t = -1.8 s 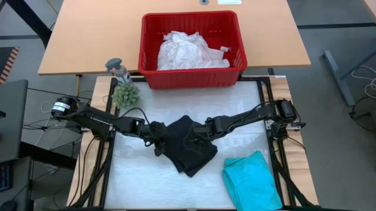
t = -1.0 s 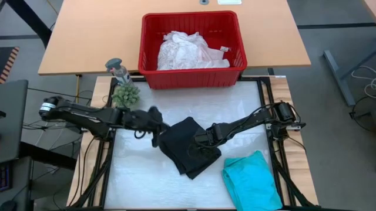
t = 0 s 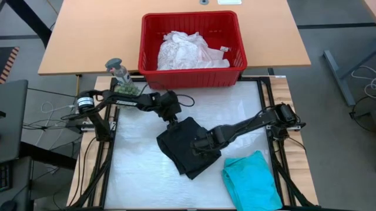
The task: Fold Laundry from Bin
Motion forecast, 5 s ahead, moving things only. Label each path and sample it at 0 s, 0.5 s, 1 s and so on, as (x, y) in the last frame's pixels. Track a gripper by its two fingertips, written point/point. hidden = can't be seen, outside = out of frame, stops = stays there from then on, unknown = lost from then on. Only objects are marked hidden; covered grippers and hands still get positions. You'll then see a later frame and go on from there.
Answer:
black folded garment: (189, 148) (187, 148) (187, 148) (187, 148) (187, 147) (187, 145) (187, 144) (187, 144) (187, 142) (187, 137) (187, 137)
robot's left gripper: (178, 120)/(180, 128) (176, 123)/(179, 131) (172, 123)/(177, 130) (172, 122)/(178, 129) (172, 122)/(177, 129) (172, 121)/(177, 128) (170, 118)/(178, 123) (170, 120)/(177, 124) (169, 123)/(177, 127) stops
robot's right gripper: (205, 149)/(210, 144) (204, 160)/(212, 161) (201, 158)/(210, 160) (200, 158)/(208, 161) (198, 154)/(198, 154) (207, 164)/(207, 164) (204, 166)/(209, 167) (198, 156)/(208, 158) (213, 148)/(224, 150) (212, 131)/(223, 131) (208, 134)/(219, 136)

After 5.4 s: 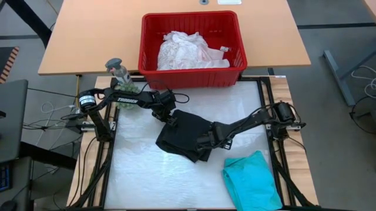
black folded garment: (187, 137) (187, 137) (185, 136) (189, 138) (198, 142) (208, 145) (218, 151) (229, 164) (240, 178) (247, 186) (247, 187)
robot's left gripper: (169, 123)/(176, 127) (169, 123)/(177, 127) (172, 124)/(175, 126) (175, 129)/(175, 129) (189, 129)/(189, 129) (198, 128)/(198, 128) (205, 134)/(205, 134) (210, 142)/(210, 142) (225, 169)/(225, 169) (234, 183)/(234, 183) (234, 183)/(234, 184)
robot's right gripper: (206, 137)/(216, 141) (206, 139)/(215, 143) (205, 140)/(207, 141) (207, 140)/(208, 140) (215, 141)/(216, 141) (226, 146)/(226, 146) (235, 157)/(236, 157) (255, 171)/(255, 171) (263, 177)/(264, 177) (277, 186)/(278, 185) (283, 185)/(286, 184)

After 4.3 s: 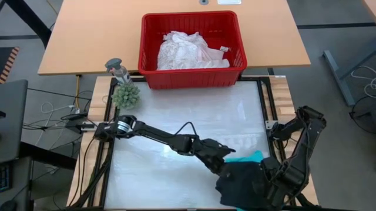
robot's left gripper: (234, 179)/(234, 179) (234, 183)/(235, 183) (234, 181)/(236, 182) (232, 178)/(235, 182) (227, 177)/(229, 180) (216, 165)/(220, 165) (216, 165)/(216, 166) (179, 133)/(177, 141) (189, 128)/(189, 134) (216, 140)/(214, 145) (217, 147)/(218, 151)
robot's right gripper: (273, 183)/(274, 183) (285, 186)/(286, 186) (280, 187)/(286, 185) (253, 188)/(258, 187) (255, 185)/(261, 182) (257, 187)/(262, 185) (251, 182)/(256, 181) (244, 183)/(249, 181) (243, 187)/(248, 184) (255, 206)/(263, 201) (248, 203)/(256, 199)

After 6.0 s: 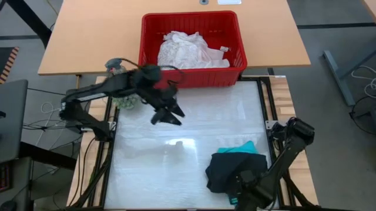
robot's left gripper: (184, 117)/(181, 124) (169, 108)/(167, 117) (167, 112)/(166, 122) (175, 130)/(173, 139) (176, 144)/(173, 153) (179, 149)/(177, 157) (181, 144)/(181, 152) (181, 142)/(181, 150) stops
robot's right gripper: (242, 195)/(251, 193) (216, 178)/(223, 175) (222, 182)/(226, 180) (224, 185)/(229, 183) (228, 164)/(229, 155) (243, 160)/(241, 150) (239, 165)/(237, 156) (237, 168)/(234, 159) (237, 166)/(236, 160) (233, 165)/(233, 164) (229, 159)/(229, 159)

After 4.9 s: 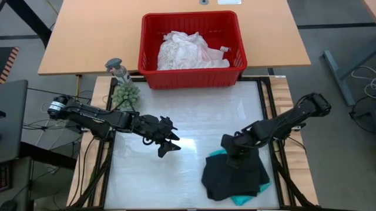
black folded garment: (234, 174) (234, 175) (233, 175) (233, 175) (233, 176) (232, 177) (231, 177) (230, 178) (228, 178) (226, 178) (223, 178)
robot's left gripper: (180, 140)/(181, 148) (187, 137)/(186, 146) (208, 149)/(205, 159) (214, 156)/(212, 166) (214, 158)/(210, 167) (214, 156)/(211, 166) (215, 170)/(212, 177) (218, 178)/(217, 180) (201, 182)/(201, 182) (203, 178)/(203, 178) (203, 178)/(203, 178)
robot's right gripper: (228, 159)/(228, 158) (231, 163)/(231, 162) (229, 163)/(230, 162) (228, 163)/(229, 163) (228, 165)/(228, 164) (226, 165)/(226, 165) (225, 165)/(225, 164) (221, 164)/(222, 163) (233, 159)/(239, 152) (239, 160)/(248, 156) (236, 164)/(244, 159)

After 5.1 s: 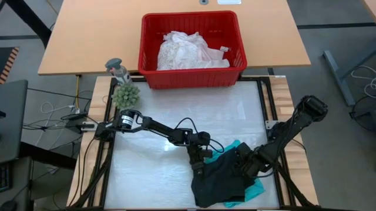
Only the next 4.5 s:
black folded garment: (223, 178) (222, 177) (222, 175) (224, 172) (226, 175) (228, 178) (230, 180) (233, 181) (235, 181) (237, 180)
robot's left gripper: (203, 177)/(203, 178) (204, 176)/(204, 176) (209, 163)/(209, 163) (216, 158)/(216, 158) (223, 156)/(223, 156) (225, 161)/(225, 161) (231, 162)/(230, 165) (222, 153)/(221, 154) (221, 144)/(221, 143) (211, 140)/(206, 137)
robot's right gripper: (236, 165)/(244, 160) (238, 166)/(238, 166) (236, 172)/(237, 172) (240, 182)/(240, 181) (239, 189)/(240, 189) (250, 195)/(250, 195) (257, 195)/(258, 195) (261, 195)/(262, 195) (268, 198)/(273, 197) (237, 176)/(240, 175)

